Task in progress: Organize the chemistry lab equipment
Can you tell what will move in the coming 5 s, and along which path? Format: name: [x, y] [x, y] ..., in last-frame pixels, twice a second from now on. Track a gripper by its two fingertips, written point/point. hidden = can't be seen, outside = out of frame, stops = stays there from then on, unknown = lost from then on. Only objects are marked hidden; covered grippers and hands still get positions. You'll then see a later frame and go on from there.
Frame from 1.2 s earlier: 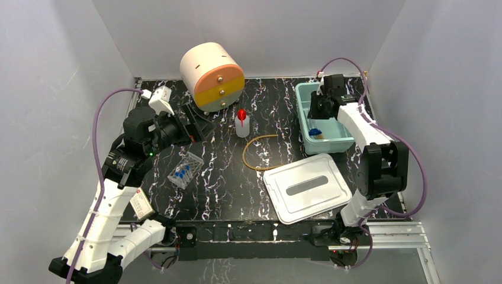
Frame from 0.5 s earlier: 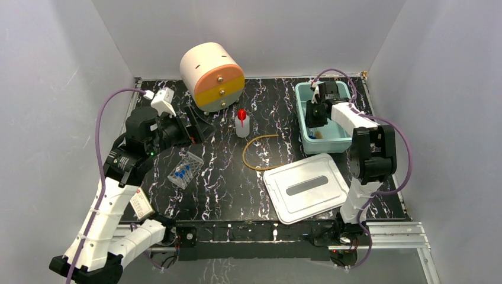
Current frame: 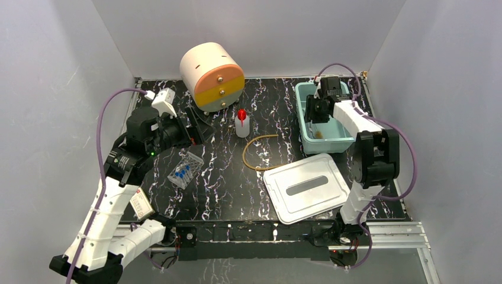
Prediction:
white wash bottle with red cap: [242, 125] [242, 125] [242, 125] [242, 125] [242, 125] [242, 123] [264, 101] [287, 88] [303, 95] [318, 102] [327, 107]
robot's left gripper: [195, 133]/[215, 129] [196, 133]/[217, 128] [195, 136]/[216, 131] [188, 139]/[210, 132] [184, 141]/[207, 134] [183, 142]/[205, 135] [184, 144]/[206, 137] [189, 144]/[211, 137] [193, 147]/[214, 140] [202, 146]/[222, 138] [202, 146]/[222, 138]
robot's right gripper: [305, 121]/[313, 122] [298, 108]/[307, 108] [252, 134]/[265, 129] [236, 123]/[252, 118] [237, 126]/[251, 123] [237, 125]/[250, 121] [248, 94]/[263, 89] [321, 87]/[338, 88] [329, 99]/[343, 101] [326, 102]/[339, 103] [323, 103]/[337, 104]

